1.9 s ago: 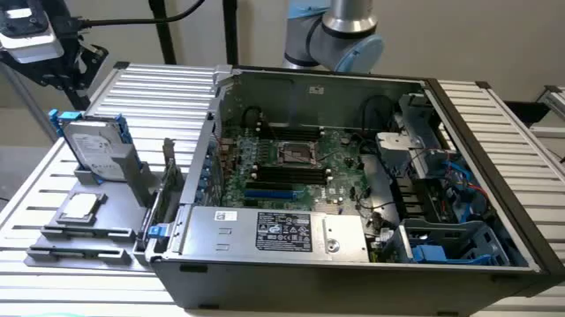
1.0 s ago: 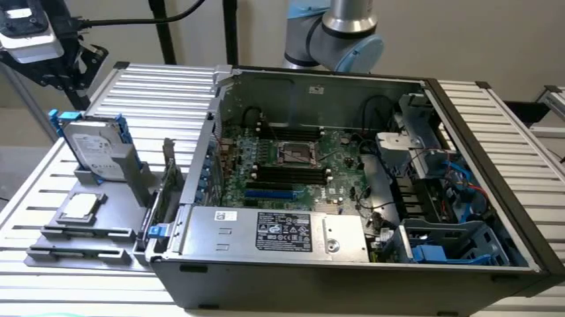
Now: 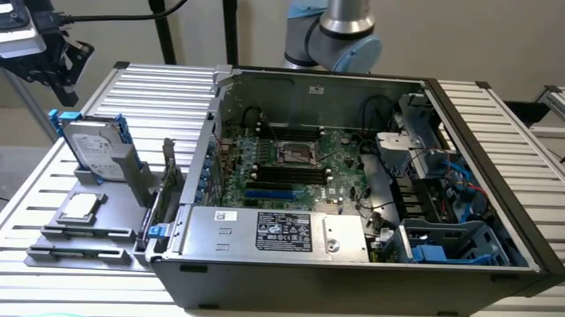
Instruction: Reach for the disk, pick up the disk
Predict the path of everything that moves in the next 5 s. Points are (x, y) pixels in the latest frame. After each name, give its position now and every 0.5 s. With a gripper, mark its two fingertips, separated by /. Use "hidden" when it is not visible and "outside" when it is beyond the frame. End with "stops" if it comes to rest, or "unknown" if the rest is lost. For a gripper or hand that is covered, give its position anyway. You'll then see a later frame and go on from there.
gripper: (76, 107)/(75, 107) (64, 102)/(63, 102) (61, 100)/(60, 100) stops

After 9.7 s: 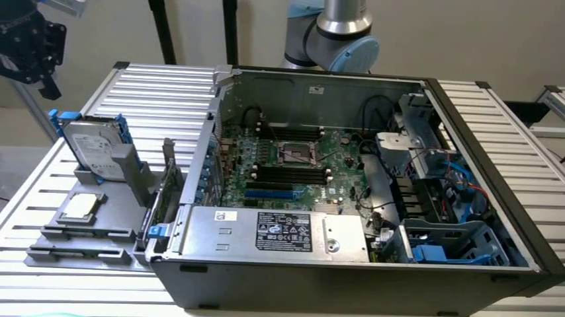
gripper: (57, 101)/(57, 101) (58, 101)/(57, 102) (59, 101)/(58, 102) (59, 102)/(59, 102) (60, 102)/(60, 102) (61, 102)/(61, 103) (62, 101)/(62, 102) (65, 98)/(60, 105) (68, 94)/(57, 109) (72, 96)/(58, 115) (74, 101)/(61, 120)

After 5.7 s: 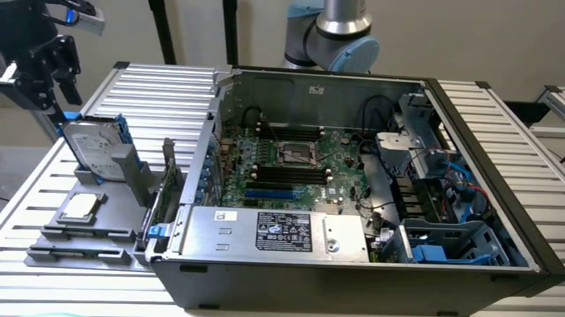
gripper: (78, 107)/(65, 126) (81, 111)/(68, 130) (82, 115)/(70, 134) (83, 119)/(70, 138) (86, 123)/(73, 141) (88, 126)/(76, 145) stops

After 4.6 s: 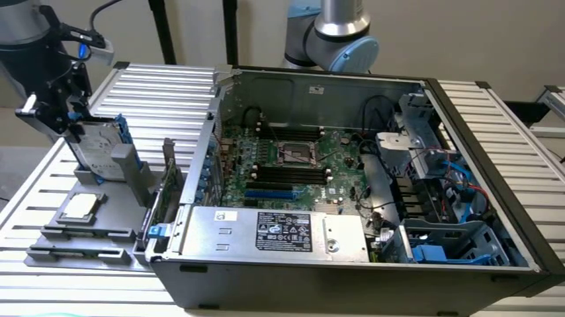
gripper: (90, 127)/(79, 146) (89, 127)/(80, 145) (88, 131)/(82, 143) (88, 131)/(81, 143) (86, 133)/(80, 145) (86, 134)/(79, 147) (85, 136)/(79, 146) stops

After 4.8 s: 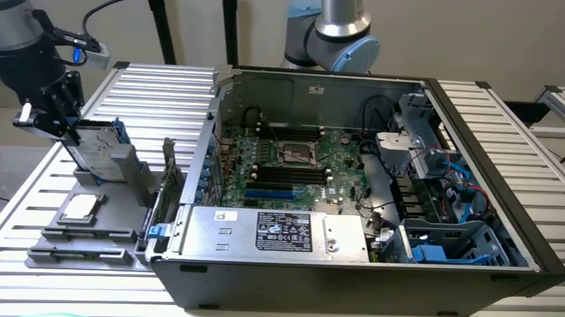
hard disk in blue caddy: (95, 151) (95, 149) (94, 147) (94, 145) (92, 140) (89, 131) (86, 121) (83, 110) (84, 100) (88, 88) (98, 75)
gripper: (83, 139)/(78, 149) (83, 139)/(78, 149) (83, 138)/(78, 149) (82, 135)/(76, 145) (78, 127)/(73, 137) (74, 116)/(68, 127) (68, 105)/(62, 116) (64, 94)/(57, 104) (63, 82)/(56, 93) (69, 69)/(62, 80) (79, 55)/(72, 65)

